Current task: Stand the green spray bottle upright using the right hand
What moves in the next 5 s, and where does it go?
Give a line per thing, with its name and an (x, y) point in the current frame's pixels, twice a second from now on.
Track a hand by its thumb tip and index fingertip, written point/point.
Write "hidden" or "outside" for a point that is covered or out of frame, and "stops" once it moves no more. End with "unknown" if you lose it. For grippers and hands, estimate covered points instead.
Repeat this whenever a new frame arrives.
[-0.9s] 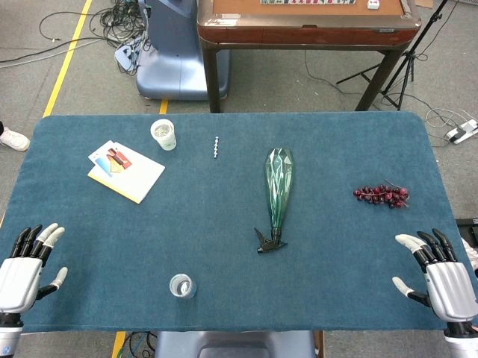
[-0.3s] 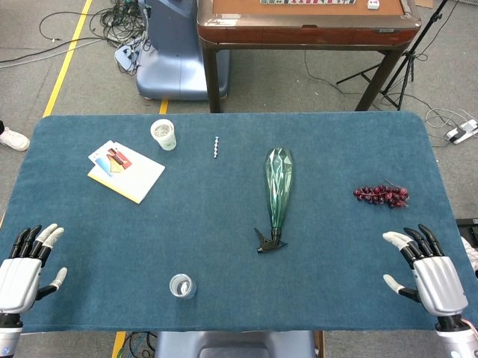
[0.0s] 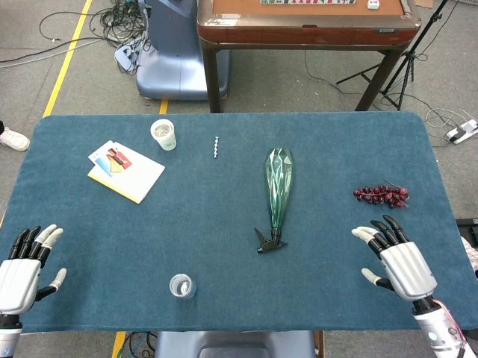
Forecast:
green spray bottle: (277, 195) (277, 195) (277, 195) (277, 195) (271, 191) (268, 190) (267, 190) (261, 192) (263, 189) (259, 184) (249, 185)
left robot hand: (63, 270)/(61, 230) (58, 271)/(55, 232) (55, 272)/(52, 233) (50, 273)/(45, 233) (43, 274)/(37, 235) (43, 274)/(36, 235) (43, 274)/(36, 235) (45, 274)/(39, 235) (47, 274)/(41, 235) (45, 275)/(39, 236) (44, 275)/(37, 236)
right robot hand: (364, 271)/(353, 231) (324, 251)/(302, 219) (307, 233)/(282, 206) (280, 225)/(264, 208) (254, 222)/(238, 206) (253, 218)/(239, 203) (253, 217)/(239, 204) (250, 214)/(239, 198) (254, 207)/(252, 180) (258, 190)/(257, 169) (248, 188)/(247, 166)

